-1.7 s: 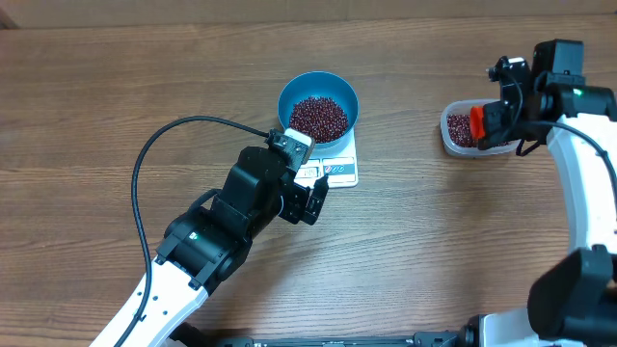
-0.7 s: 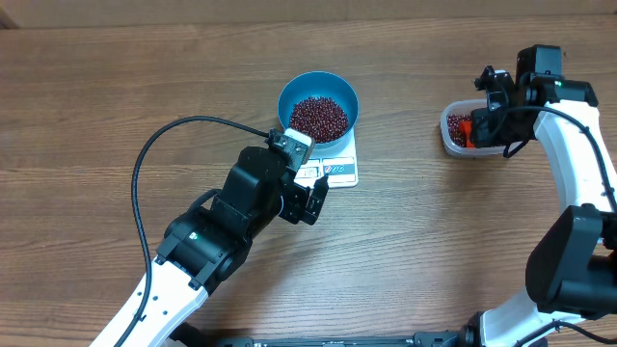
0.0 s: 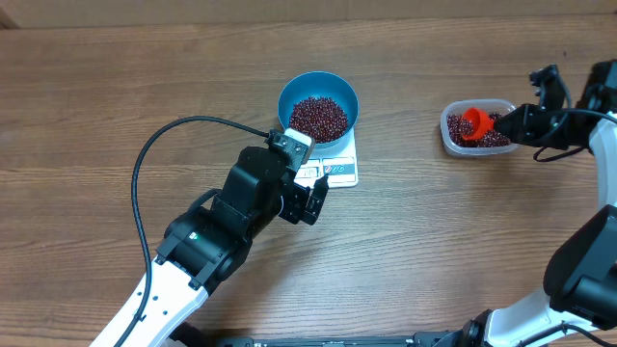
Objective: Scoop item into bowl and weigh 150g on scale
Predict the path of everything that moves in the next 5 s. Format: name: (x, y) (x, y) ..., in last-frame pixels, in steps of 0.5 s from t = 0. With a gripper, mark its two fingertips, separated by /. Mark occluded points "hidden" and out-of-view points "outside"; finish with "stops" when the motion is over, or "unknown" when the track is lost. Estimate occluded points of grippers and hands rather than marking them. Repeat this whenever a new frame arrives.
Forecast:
red scoop with blue handle: (491, 124) (486, 117) (470, 110) (406, 104) (363, 100) (361, 94) stops
robot's right gripper: (497, 126)/(497, 126) (500, 122)/(500, 122) (490, 113)/(490, 113) (415, 109)/(415, 109) (369, 102)/(369, 102) (373, 95)/(373, 95) stops

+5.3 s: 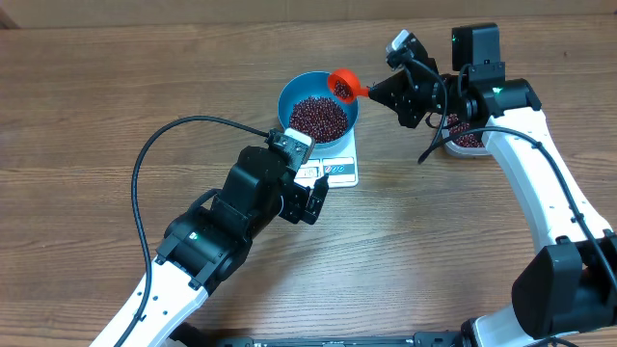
red scoop with blue handle: (361, 92) (361, 93) (359, 94) (359, 96) (359, 99) (359, 101) (359, 101) (356, 102) (344, 103) (333, 105) (335, 111)
robot's right gripper: (373, 93)/(373, 93) (373, 94)/(373, 94) (372, 97)/(372, 97) (372, 98)/(372, 98) (373, 102)/(373, 102) (373, 103)/(373, 103) (373, 103)/(373, 103) (373, 103)/(373, 103) (369, 105)/(369, 105) (346, 104)/(346, 104) (349, 106)/(349, 106)

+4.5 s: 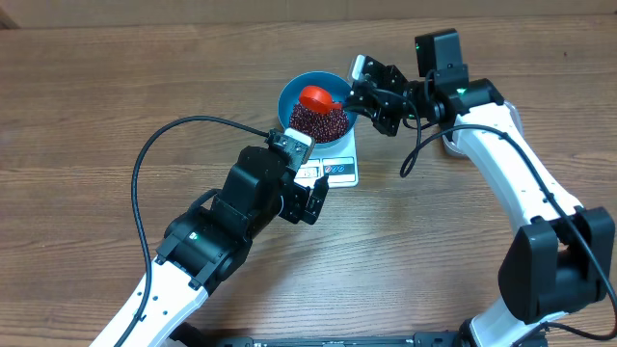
red scoop with blue handle: (333, 105) (335, 111) (338, 116) (339, 120) (331, 119) (330, 113) (332, 104) (334, 100) (334, 101) (335, 102) (339, 105)
robot's right gripper: (346, 104)/(346, 104) (349, 106)/(349, 106) (348, 112)/(348, 112) (347, 121)/(347, 121) (342, 116)/(342, 116) (341, 113)/(341, 113) (343, 107)/(343, 107) (347, 101)/(347, 101) (348, 102)/(348, 102) (348, 102)/(348, 102) (353, 106)/(353, 106)

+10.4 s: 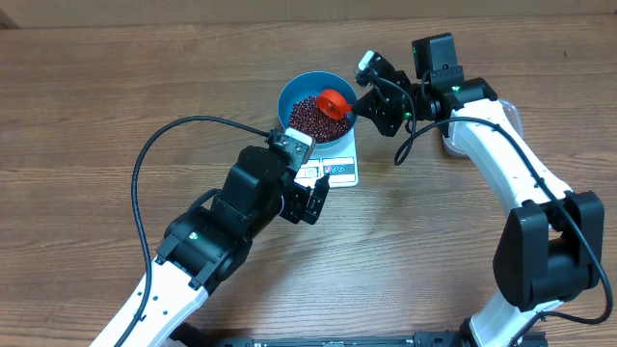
red scoop with blue handle: (346, 108) (344, 110) (346, 104) (365, 100) (428, 102) (492, 103) (526, 111) (501, 106) (494, 112) (487, 118) (487, 130)
robot's right gripper: (356, 108)/(356, 108) (355, 109)/(355, 109) (353, 110)/(353, 110) (370, 92)/(370, 92) (435, 92)/(435, 92) (506, 104)/(506, 104) (527, 116)/(527, 116) (505, 113)/(505, 113) (496, 110)/(496, 110) (487, 118)/(487, 118) (470, 119)/(503, 128)

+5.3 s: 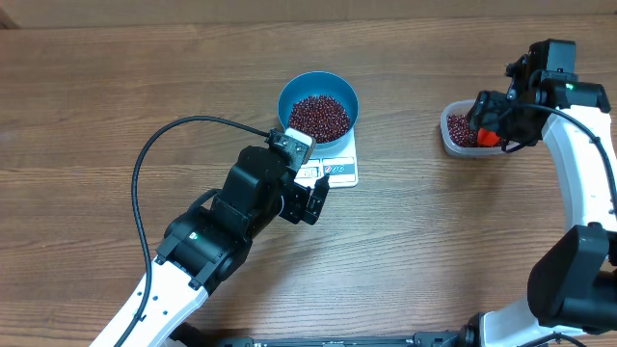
robot's left gripper: (278, 155)/(326, 179) (278, 155)/(326, 179) (278, 155)/(326, 179) (278, 155)/(326, 179) (278, 155)/(326, 179) (278, 155)/(326, 179) (278, 155)/(326, 179) (271, 173)/(318, 197) (279, 186)/(326, 194) (289, 191)/(336, 193) (278, 199)/(324, 196)
robot's right gripper: (469, 120)/(503, 130) (467, 131)/(514, 144) (480, 140)/(529, 154) (462, 148)/(507, 151) (458, 149)/(502, 150) stops

